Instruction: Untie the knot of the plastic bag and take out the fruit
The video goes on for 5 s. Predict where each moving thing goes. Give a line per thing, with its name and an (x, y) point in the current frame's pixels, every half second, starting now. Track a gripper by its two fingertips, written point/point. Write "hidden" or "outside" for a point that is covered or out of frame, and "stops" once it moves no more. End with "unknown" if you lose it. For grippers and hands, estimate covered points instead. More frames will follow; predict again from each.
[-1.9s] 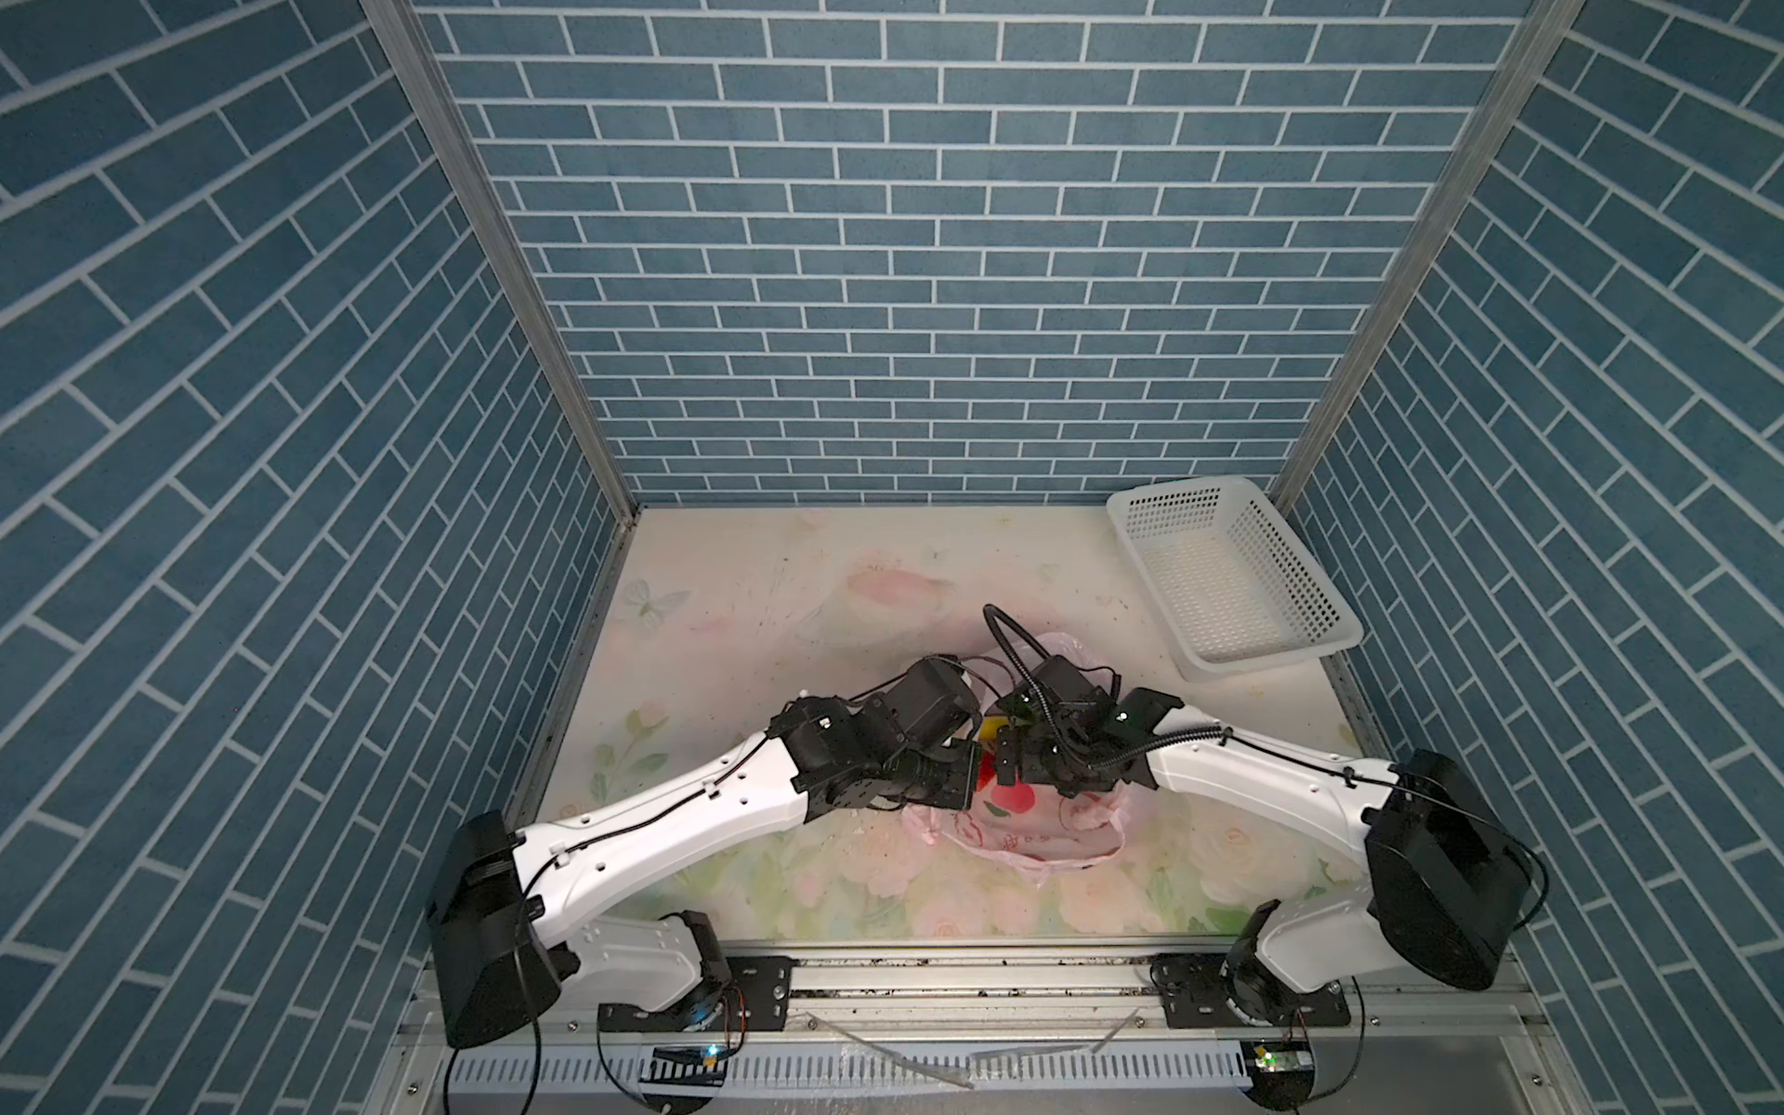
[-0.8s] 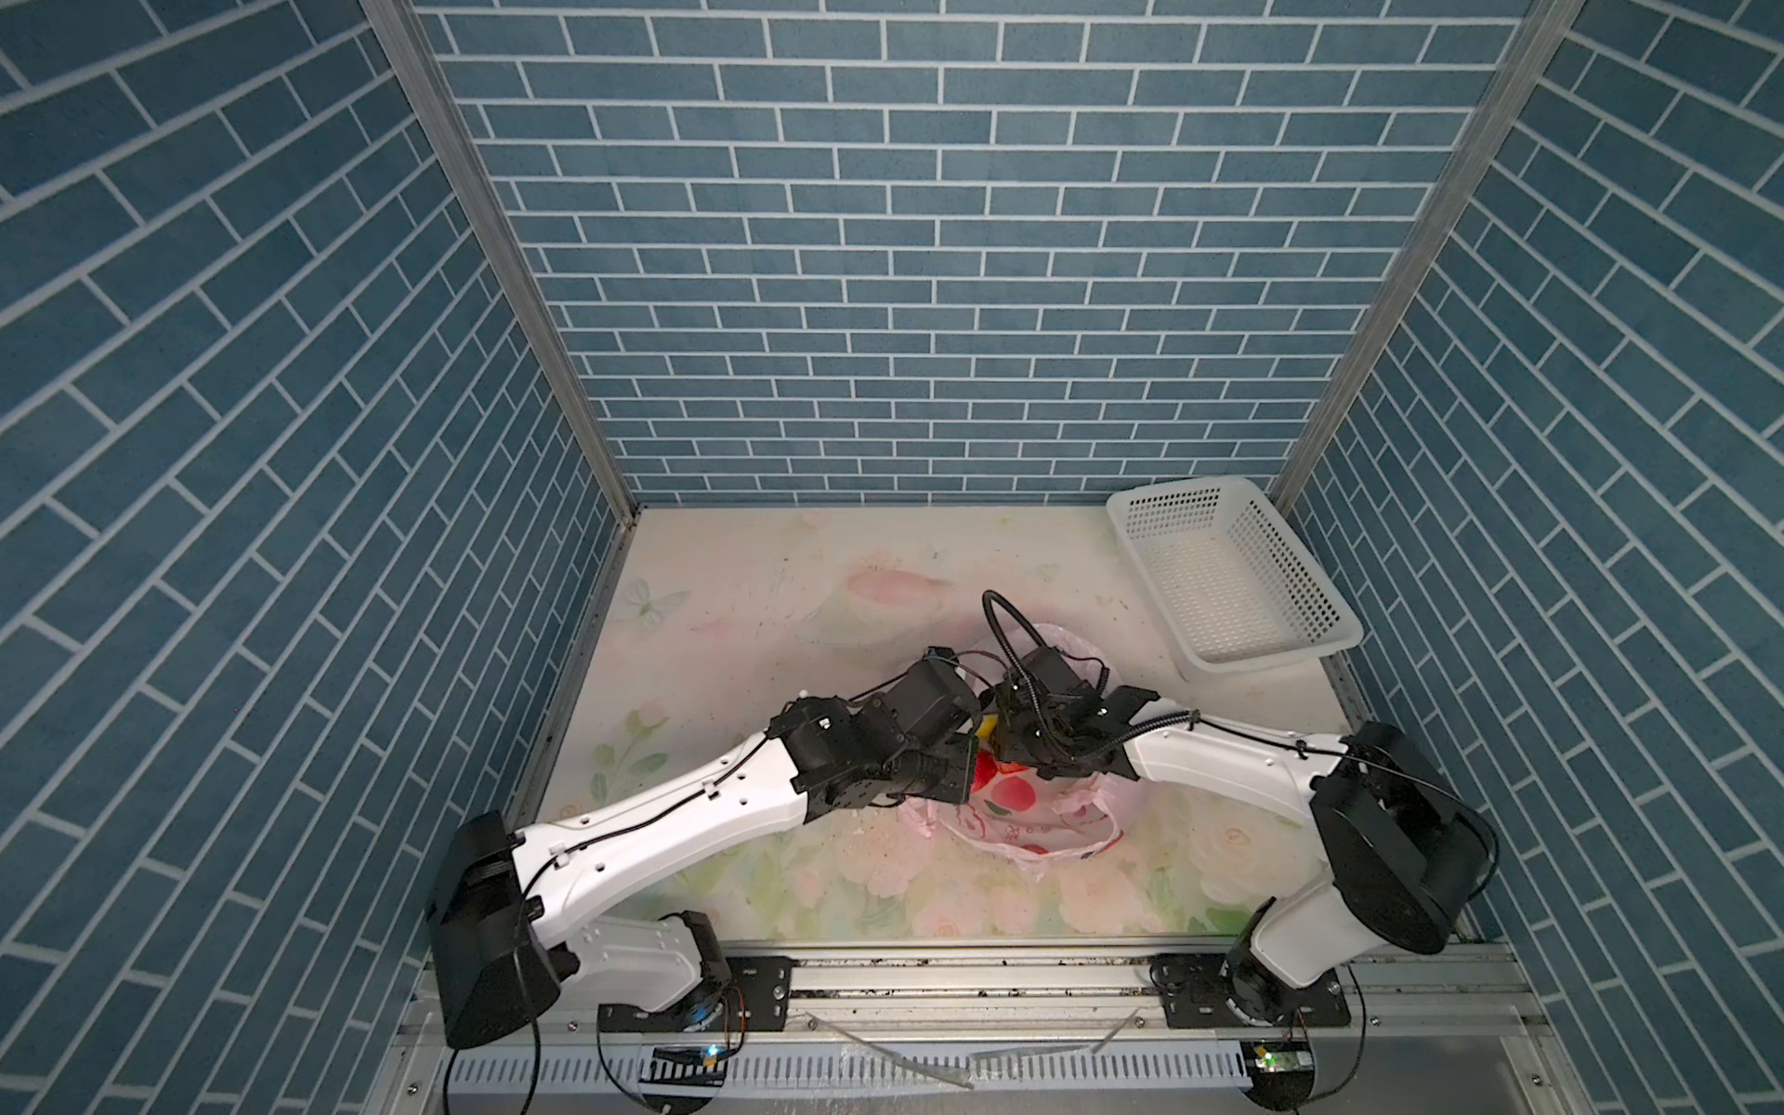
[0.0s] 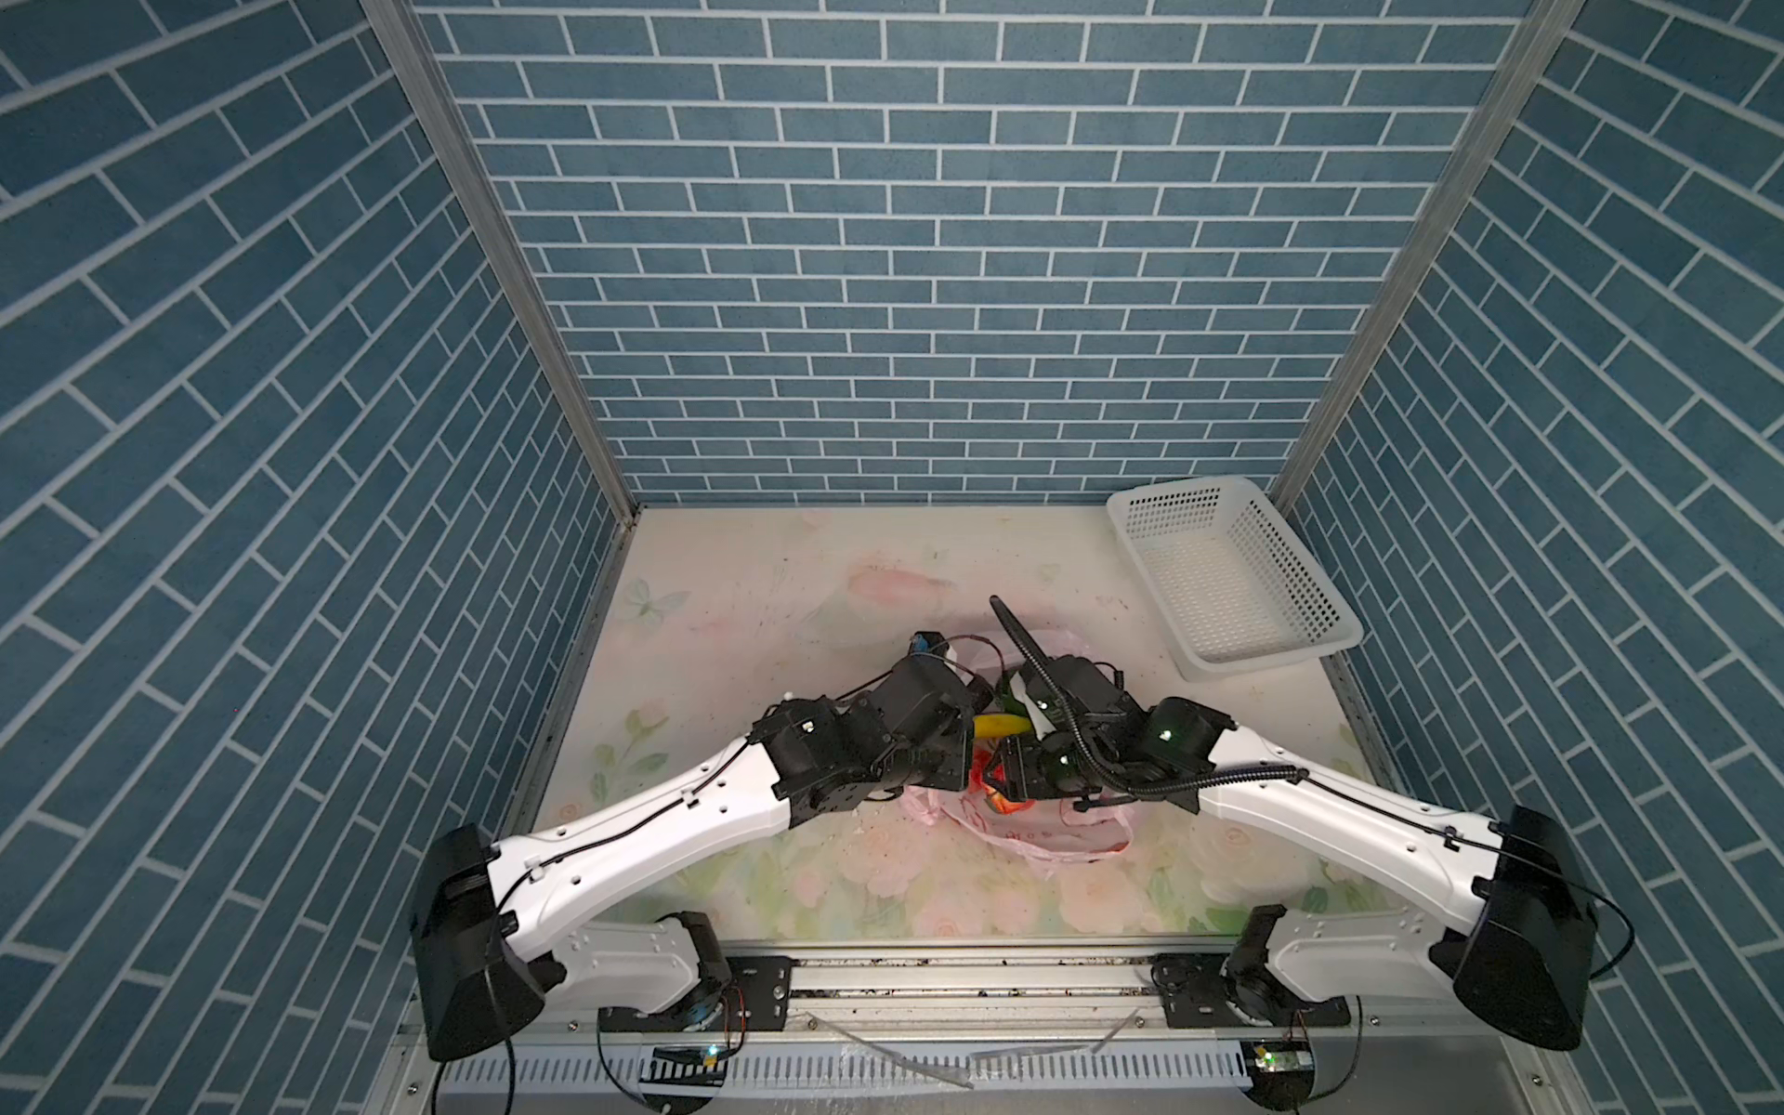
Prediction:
red apple: (1003, 783) (1034, 714) (1156, 604) (1217, 599) (1209, 628) (1242, 604) (1260, 594) stops
right gripper: (990, 764)/(998, 800) (1020, 694)/(1026, 736) (1147, 585)/(1150, 624) (1206, 581)/(1219, 615) (1185, 595)/(1230, 636) (1159, 597)/(1187, 627) (1073, 662)/(1093, 690) (1006, 724)/(1023, 753) (995, 753)/(1010, 784) (984, 724)/(995, 757) (984, 712)/(999, 743)

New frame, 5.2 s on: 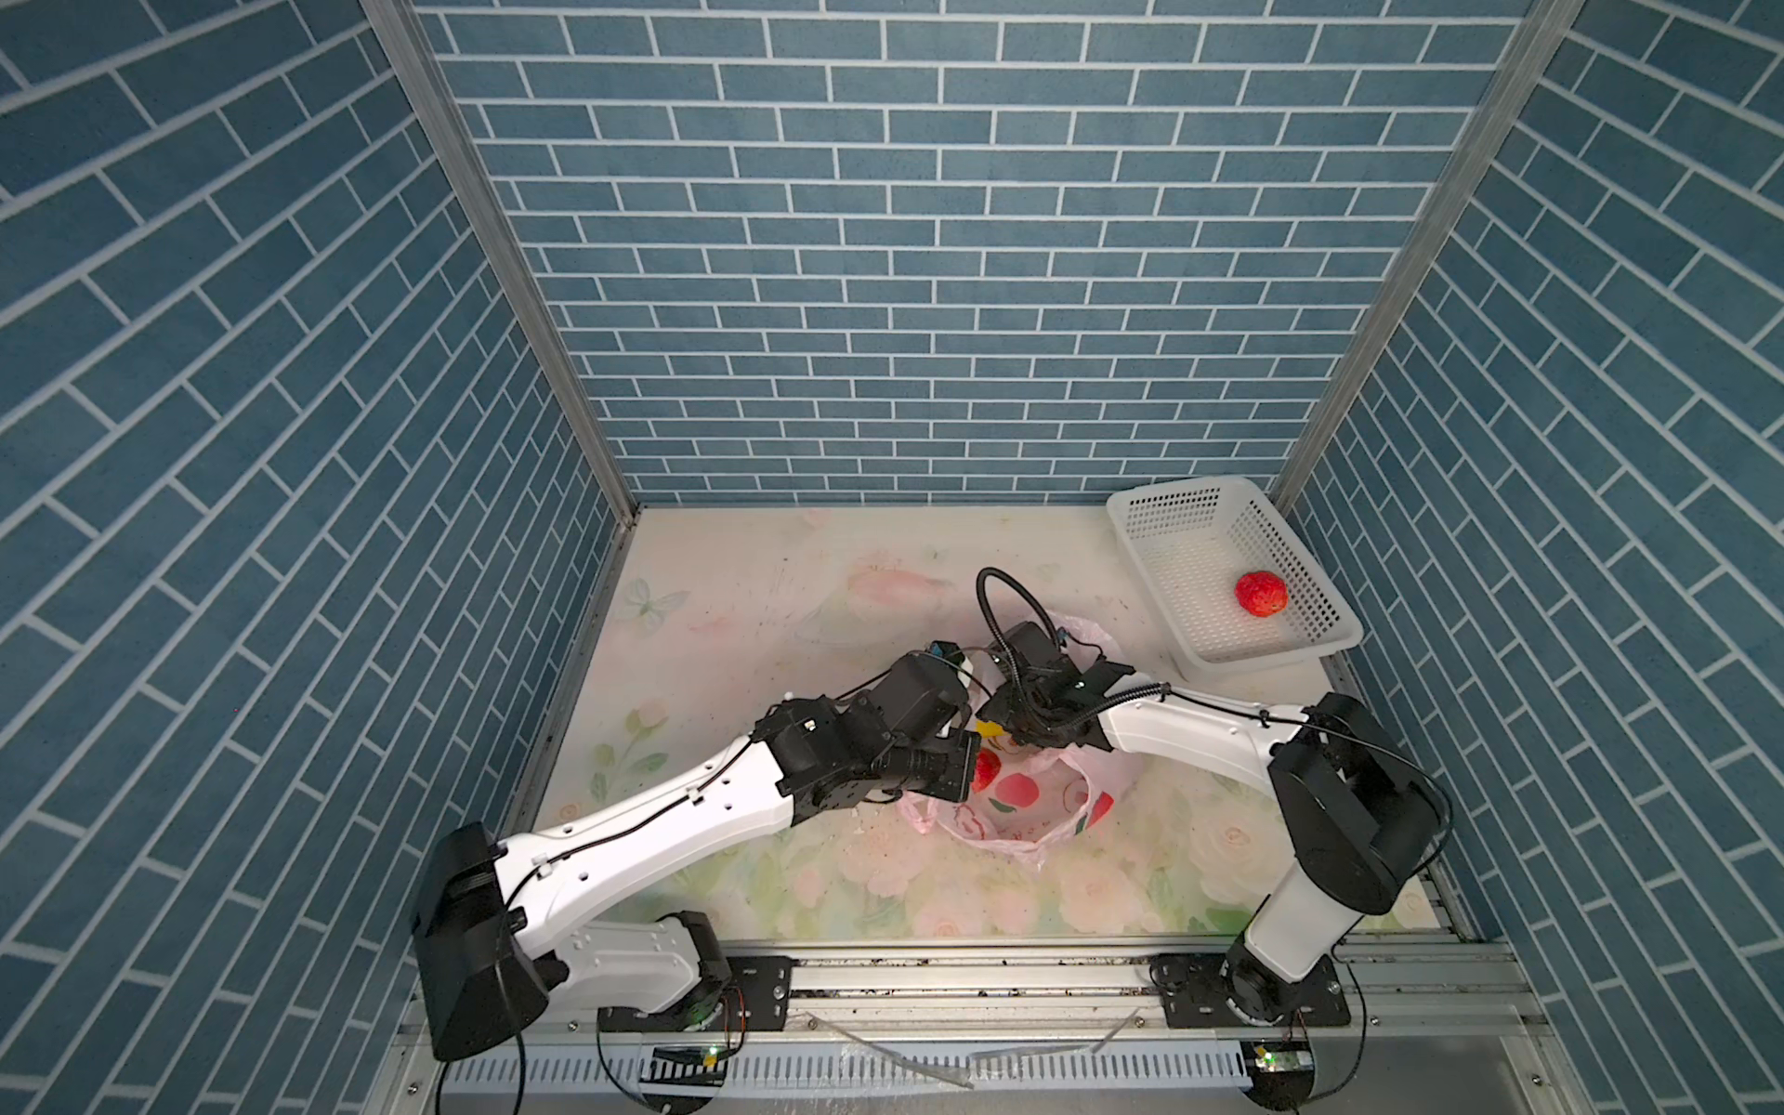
yellow banana: (987, 730) (984, 733) (989, 746) (1007, 770) (1023, 776) (1034, 758) (1059, 699) (1085, 646) (1118, 622) (1160, 608) (1201, 594)
red-yellow strawberry: (978, 767) (981, 767) (999, 769) (1026, 769) stops
right gripper: (984, 708)/(1001, 739) (978, 714)/(995, 741) (982, 717)/(997, 733) (988, 718)/(1006, 728) (992, 725)/(1012, 732) (1007, 701)/(1026, 709) (1038, 644)/(1058, 654) (1074, 589)/(1093, 602) (1113, 565)/(1132, 578) (1156, 554)/(1175, 566) (1198, 543)/(1218, 554)

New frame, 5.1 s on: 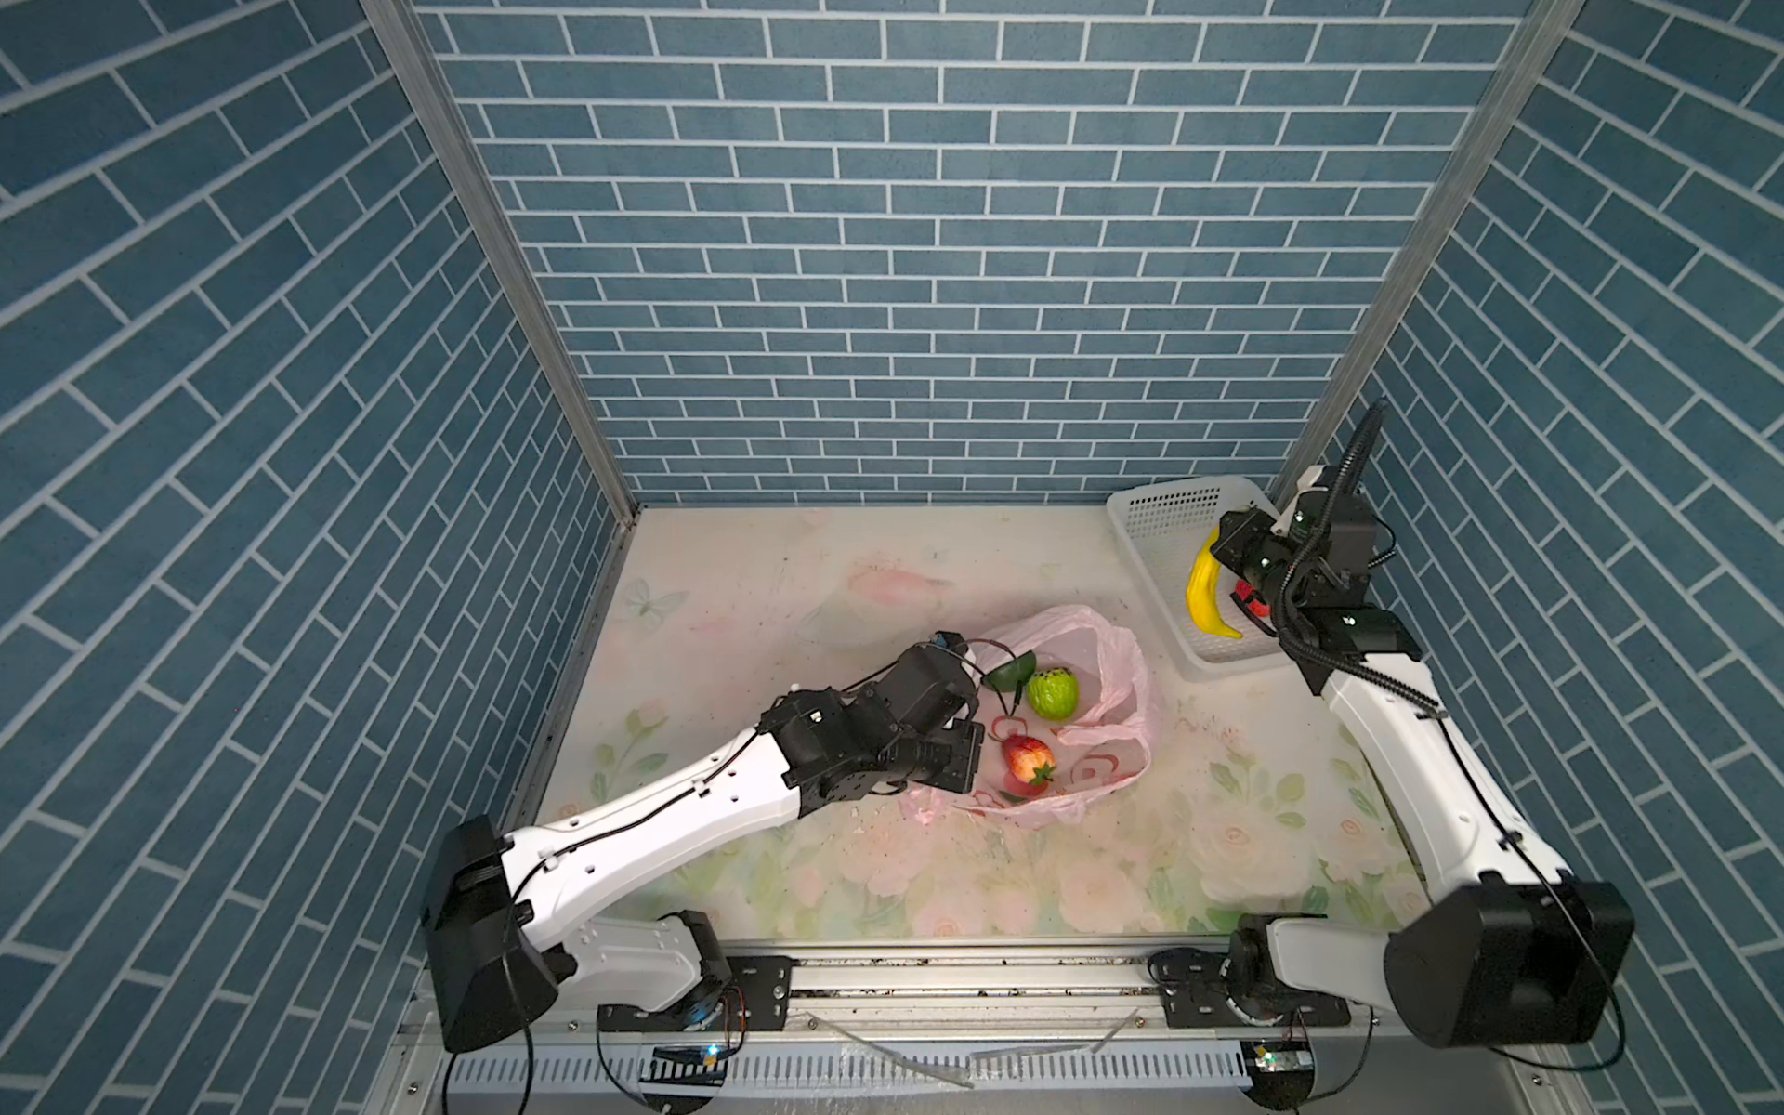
right gripper: (1207, 541)/(1226, 552) (1174, 545)/(1195, 563) (1140, 550)/(1163, 574) (1107, 555)/(1132, 585) (1038, 676)/(1059, 706) (1039, 737)/(1055, 770) (1042, 756)/(1060, 794) (1038, 705)/(1059, 744) (1029, 677)/(1068, 705) (1020, 675)/(1059, 705) (1014, 677)/(1053, 705)

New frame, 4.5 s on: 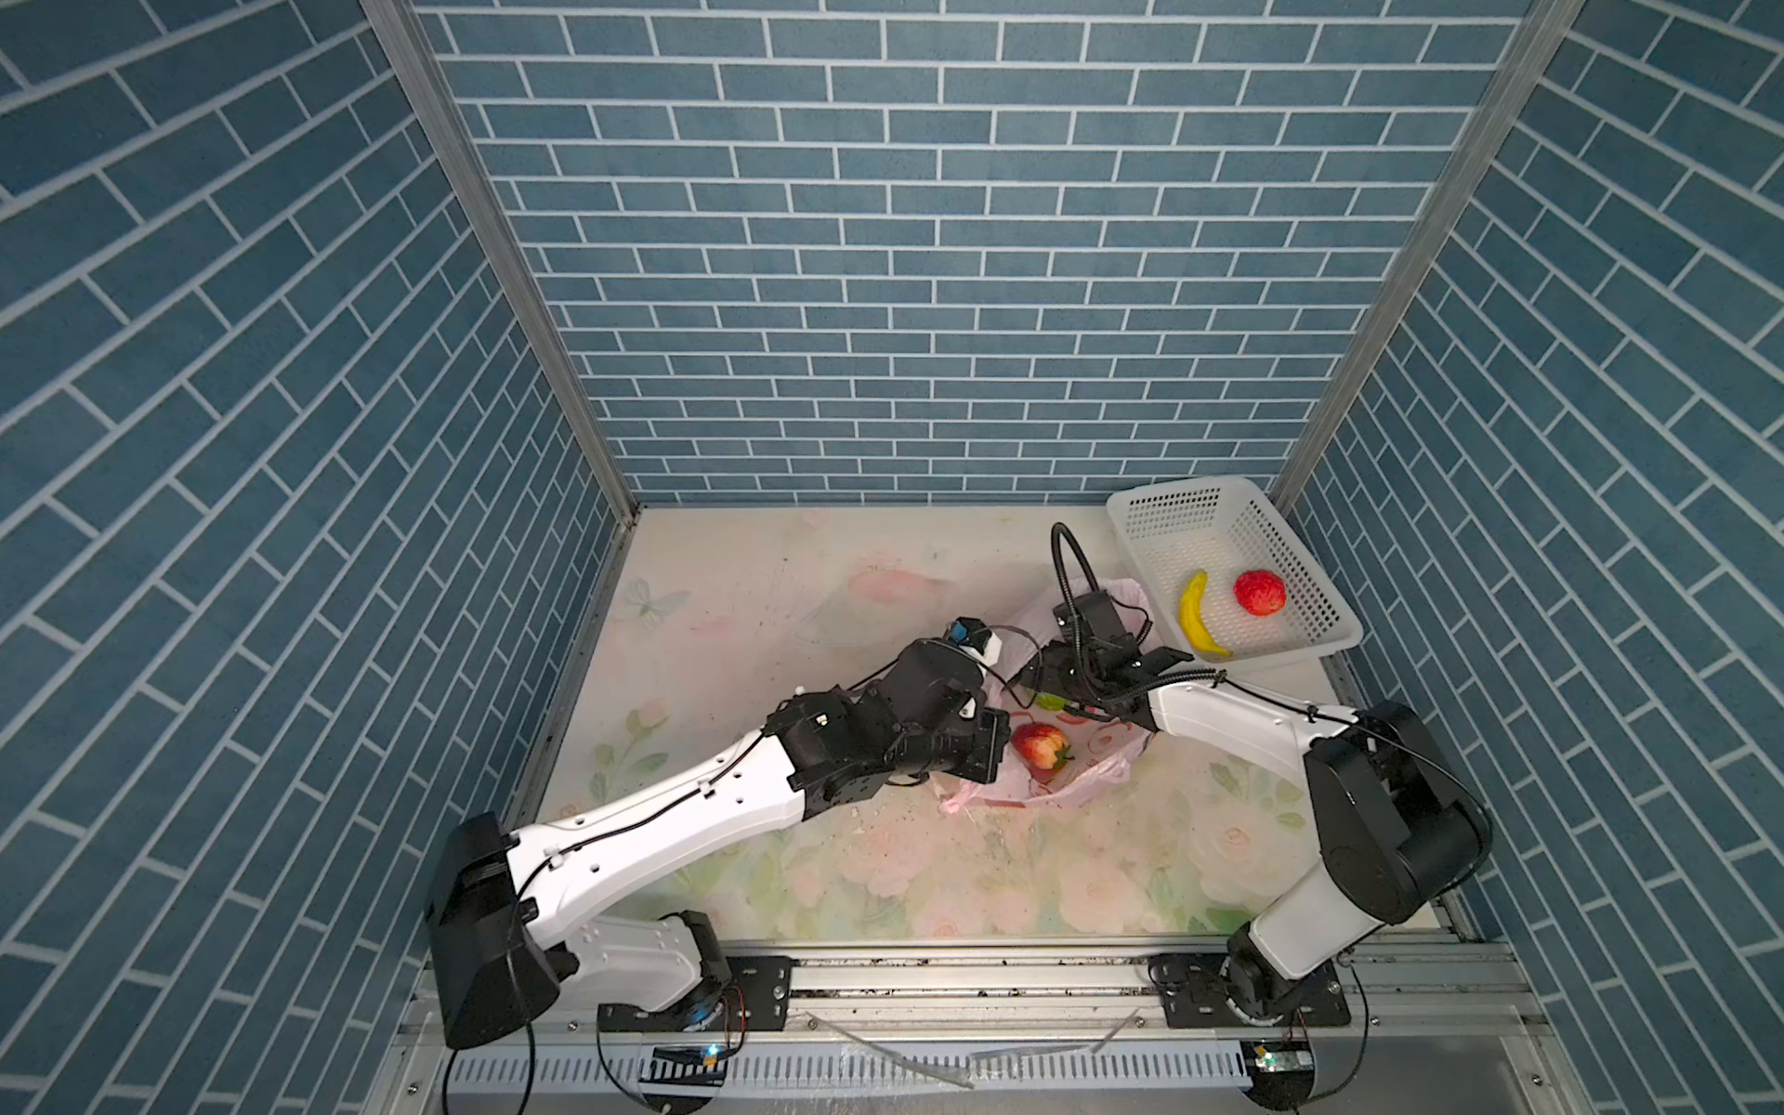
light green bumpy fruit: (1054, 689) hidden hidden hidden hidden hidden (1059, 681) (1146, 585) (1203, 588) (1214, 614) (1215, 639)
left gripper: (987, 769)/(995, 769) (993, 765)/(1001, 765) (991, 770)/(999, 770) (985, 775)/(993, 775) (979, 775)/(987, 775) (973, 775)/(982, 775) (966, 779)/(975, 779) (956, 789)/(964, 789) (944, 796)/(953, 796) stops
right gripper: (1020, 675)/(1059, 705) (1014, 677)/(1053, 705) (1015, 673)/(1052, 702) (1019, 674)/(1053, 706) (1021, 686)/(1050, 722) (1024, 698)/(1047, 738) (1041, 668)/(1064, 712) (1131, 571)/(1147, 612) (1185, 572)/(1214, 602) (1183, 575)/(1215, 603) (1171, 572)/(1200, 600)

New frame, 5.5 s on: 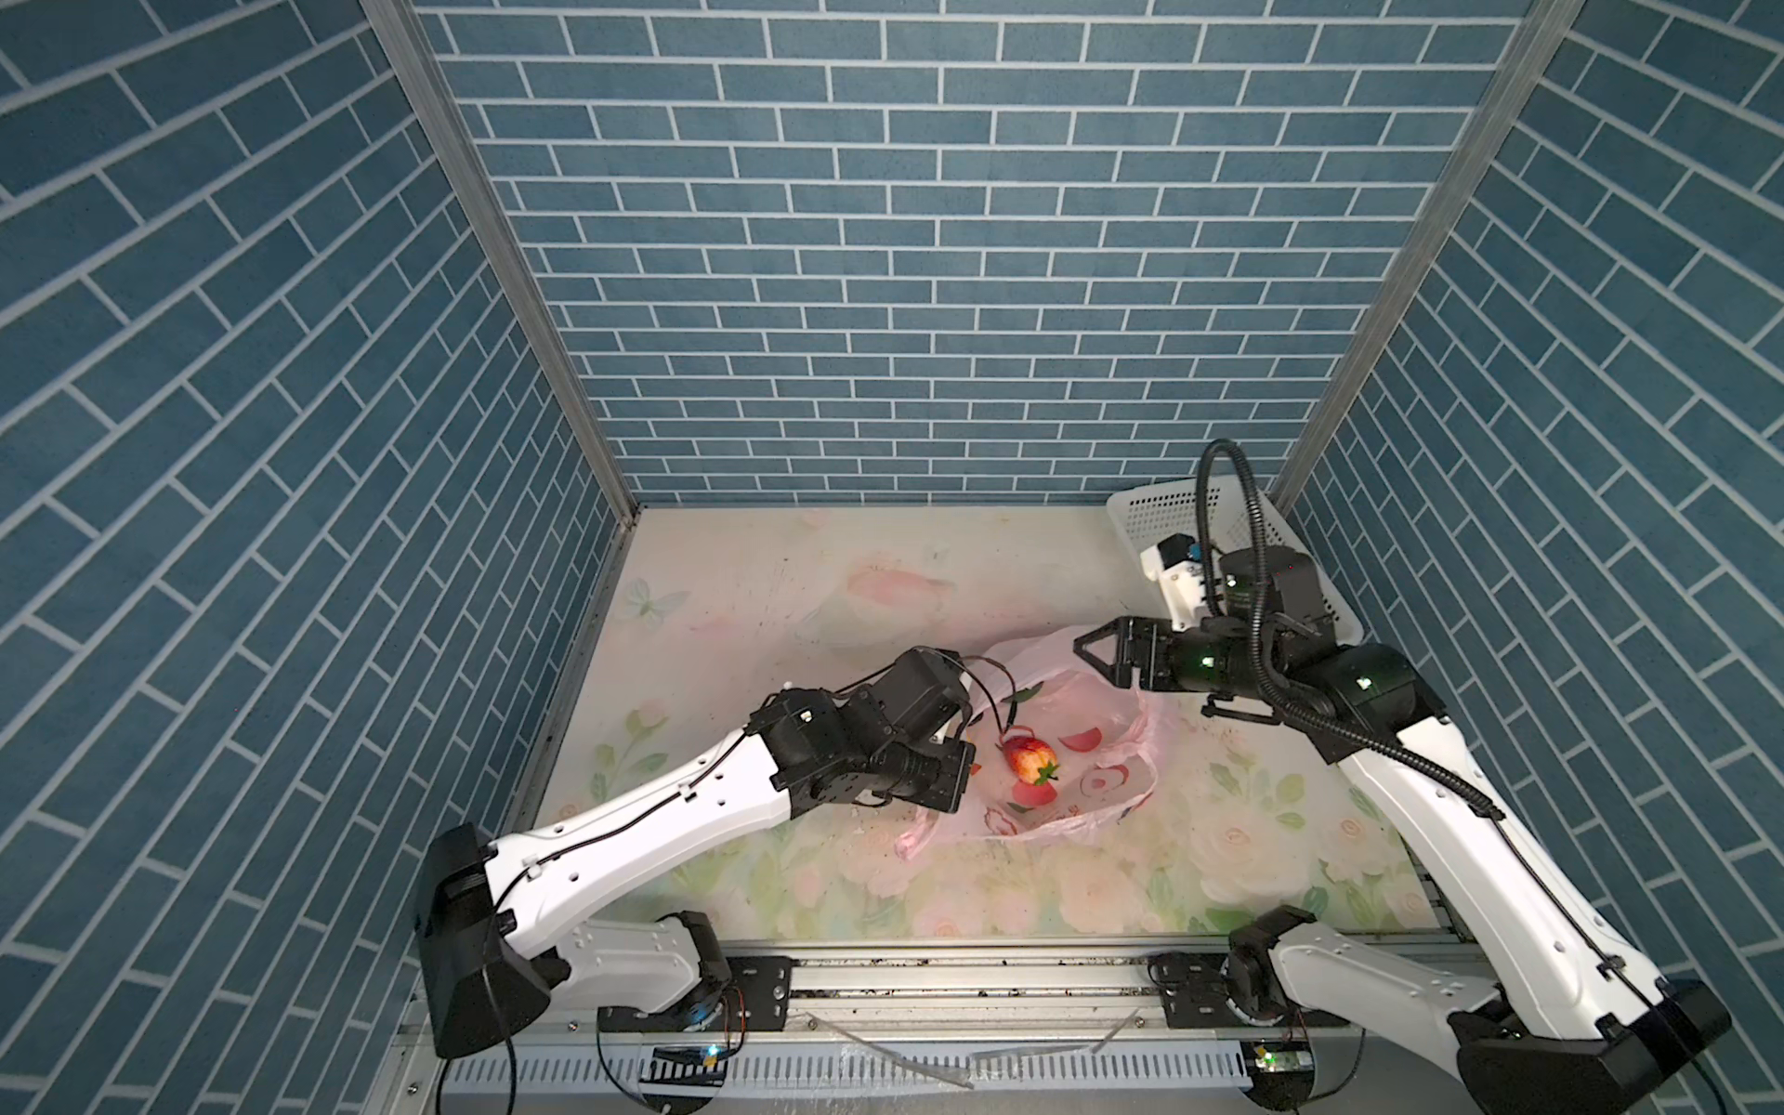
dark green avocado: (1015, 694) (1015, 694) hidden (1023, 691) hidden hidden hidden hidden hidden (1023, 727) (1069, 666)
right gripper: (1073, 644)/(1104, 677) (1003, 741)/(1026, 772) (996, 767)/(1012, 802) (991, 738)/(1010, 772) (1000, 701)/(1025, 733) (1000, 694)/(1026, 727) (996, 694)/(1021, 725) (995, 690)/(1020, 723) (998, 708)/(1015, 749) (1006, 707)/(1016, 756) (1050, 650)/(1064, 700)

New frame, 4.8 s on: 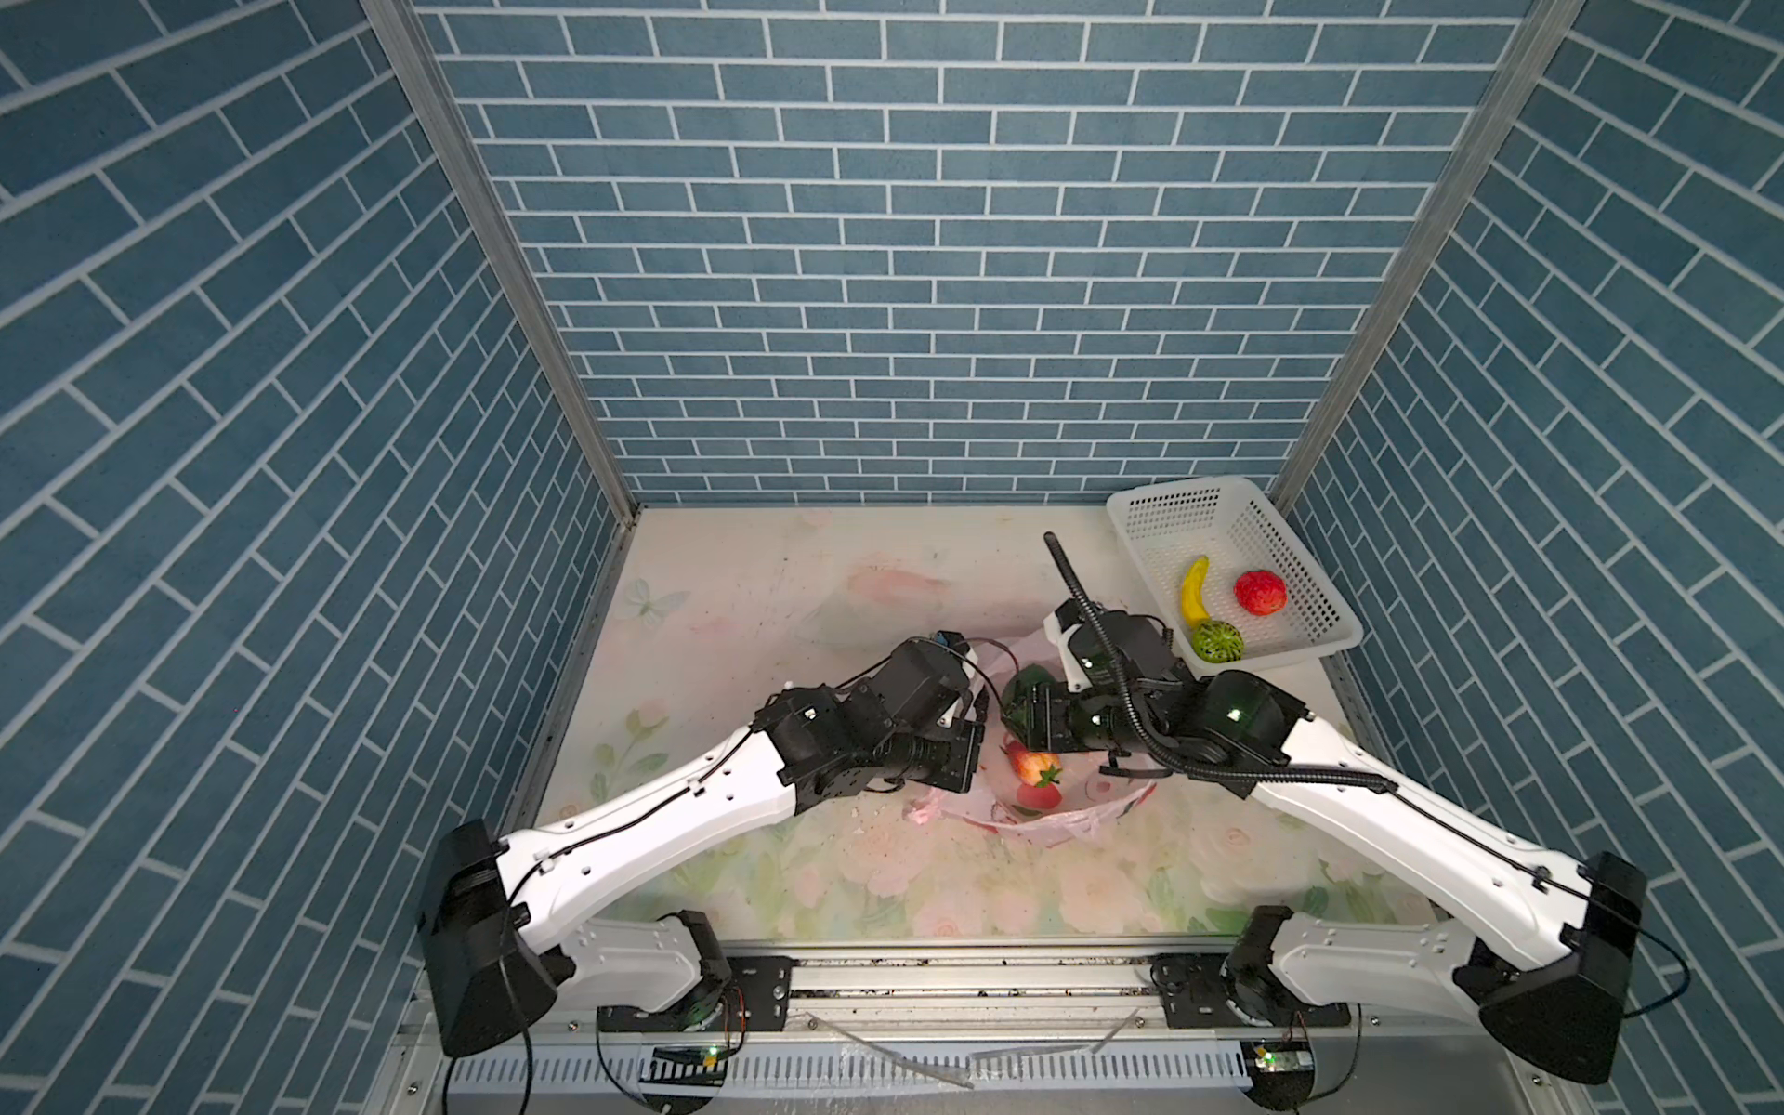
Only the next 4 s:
pink plastic bag: (1043, 739) (1048, 733) (1051, 733) (1050, 734) (1047, 735) (1044, 737) (1034, 744) (1021, 757) (1012, 759)
dark green avocado: (1031, 705) (1133, 621) (1202, 575) (1197, 566) (1179, 575) hidden (1168, 580) stops
left gripper: (962, 780)/(970, 780) (962, 780)/(970, 780) (958, 782)/(967, 782) (952, 784)/(960, 784) (948, 787)/(956, 787) (944, 788)/(953, 788) (939, 784)/(947, 784) (925, 777)/(933, 777) (923, 780)/(931, 780)
right gripper: (1015, 686)/(1023, 736) (1114, 607)/(1130, 652) (1185, 564)/(1201, 599) (1165, 566)/(1186, 599) (1116, 589)/(1142, 620) (1049, 653)/(1077, 686) (983, 758)/(1007, 792) (964, 814)/(984, 852) (954, 789)/(970, 827)

